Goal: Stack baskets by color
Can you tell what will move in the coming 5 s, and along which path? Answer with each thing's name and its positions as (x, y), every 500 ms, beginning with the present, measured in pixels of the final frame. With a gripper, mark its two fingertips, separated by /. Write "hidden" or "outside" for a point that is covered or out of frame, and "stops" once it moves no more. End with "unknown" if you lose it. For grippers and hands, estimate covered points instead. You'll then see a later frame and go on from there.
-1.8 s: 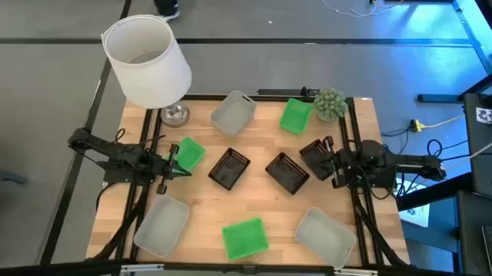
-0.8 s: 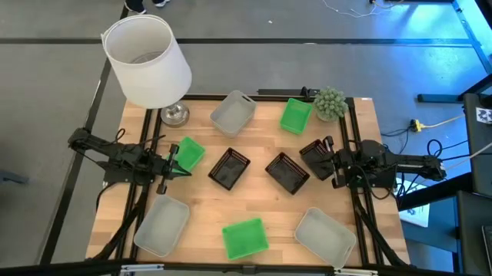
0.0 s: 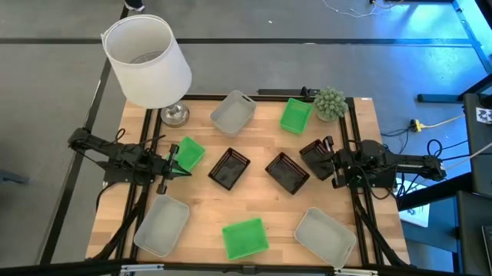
robot's left gripper: (191, 176)/(191, 176) (191, 176)/(191, 176) (183, 160)/(183, 160) (187, 163)/(187, 163) (177, 189)/(177, 189) (175, 197)/(175, 197) (177, 193)/(177, 195) (180, 199)/(178, 205) (183, 200)/(182, 205) stops

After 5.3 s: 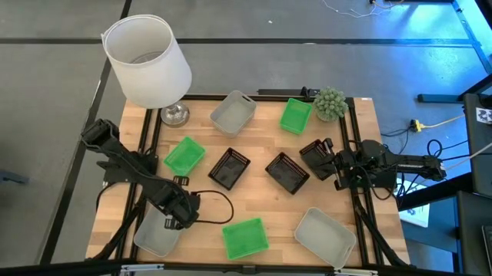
gray plastic basket: (161, 225) (161, 225) (184, 226) (204, 204) (213, 172) (222, 140) (229, 115) (227, 115) (222, 121) (217, 127) (216, 124)
gray plastic basket: (233, 113) (233, 113) (233, 113) (233, 113) (233, 113) (233, 113) (233, 113) (232, 115) (227, 123) (221, 129) (221, 130)
robot's left gripper: (184, 203)/(183, 208) (187, 206)/(187, 207) (199, 201)/(199, 201) (216, 173)/(216, 173) (229, 124)/(229, 124) (241, 100)/(241, 100) (243, 90)/(243, 90) (243, 92)/(243, 92) (239, 104)/(239, 104) (237, 109)/(237, 109) (239, 103)/(239, 103)
robot's right gripper: (311, 168)/(311, 168) (311, 168)/(311, 168) (312, 164)/(312, 164) (319, 152)/(319, 152) stops

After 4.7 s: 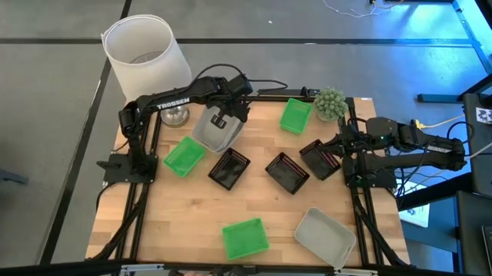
robot's left gripper: (237, 109)/(237, 109) (235, 103)/(235, 103) (233, 108)/(233, 108) (234, 111)/(234, 111) (237, 113)/(237, 113) (235, 108)/(235, 108) (236, 108)/(235, 110) (235, 107)/(235, 108) (243, 114)/(243, 114) (228, 114)/(228, 114) (195, 115)/(195, 115)
robot's right gripper: (317, 149)/(317, 149) (317, 149)/(317, 149) (317, 149)/(317, 149) (317, 150)/(317, 149) (317, 150)/(317, 150) (317, 150)/(317, 150) (317, 150)/(317, 150) (317, 150)/(317, 150) (315, 145)/(315, 145) (297, 137)/(297, 137) (267, 124)/(268, 121)

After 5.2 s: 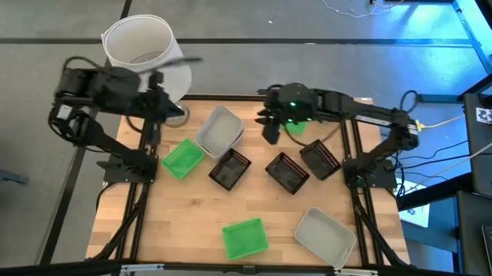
dark brown slotted basket: (230, 169) (230, 169) (230, 169) (230, 169) (230, 170) (234, 172) (238, 175) stops
robot's left gripper: (185, 113)/(185, 114) (163, 107)/(163, 107) (157, 100)/(158, 100) stops
robot's right gripper: (255, 121)/(257, 115) (235, 116)/(238, 111) (234, 118)/(237, 113) (237, 118)/(241, 114) (237, 123)/(240, 118) (238, 118)/(238, 118) (239, 116)/(239, 116) (237, 118)/(237, 118) (237, 118)/(237, 118) (236, 121)/(237, 120) (233, 121)/(234, 119)

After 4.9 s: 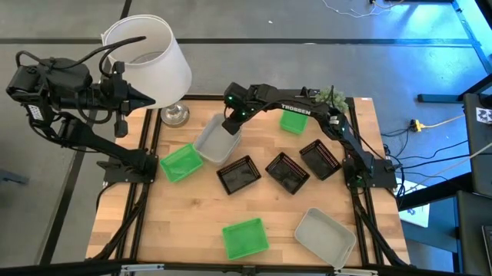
gray plastic basket: (325, 238) (325, 238) (325, 238) (325, 238) (325, 238) (325, 238) (325, 238) (325, 238) (325, 237) (325, 236) (325, 218)
robot's left gripper: (156, 101)/(156, 102) (156, 101)/(156, 101) (161, 109)/(161, 109) (189, 130)/(189, 131) (203, 144)/(203, 144) (199, 155)/(199, 155) (197, 162)/(197, 162) stops
robot's right gripper: (233, 121)/(235, 120) (227, 120)/(227, 119) (251, 136)/(251, 136) (295, 166)/(295, 166) (331, 189)/(331, 188) (313, 200)/(313, 194) (315, 206)/(318, 199) (316, 211)/(318, 205) (317, 214)/(319, 207) (311, 212)/(312, 210) (305, 200)/(305, 200)

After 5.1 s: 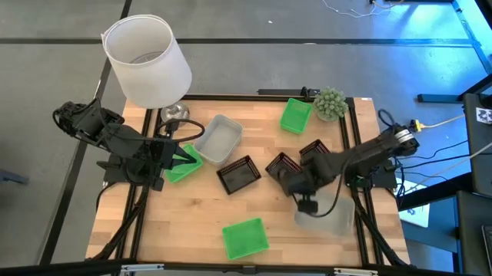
gray plastic basket: (324, 213) (301, 152) (283, 135) (274, 127) (266, 127) (254, 129) (243, 132) (251, 134) (259, 136) (264, 137) (266, 137)
robot's left gripper: (196, 161)/(196, 162) (197, 160)/(197, 160) (200, 144)/(200, 146) (208, 135)/(207, 140) (220, 137)/(218, 141) (216, 135)/(215, 140) (199, 133)/(198, 138) (199, 149)/(198, 154) (204, 158)/(204, 162) (206, 153)/(205, 157) (215, 151)/(214, 155)
robot's right gripper: (302, 190)/(302, 190) (275, 137)/(275, 137) (253, 117)/(253, 117) (251, 109)/(251, 109) (248, 111)/(248, 111) (230, 115)/(230, 115) (221, 121)/(221, 121) (235, 120)/(235, 120) (250, 120)/(250, 120) stops

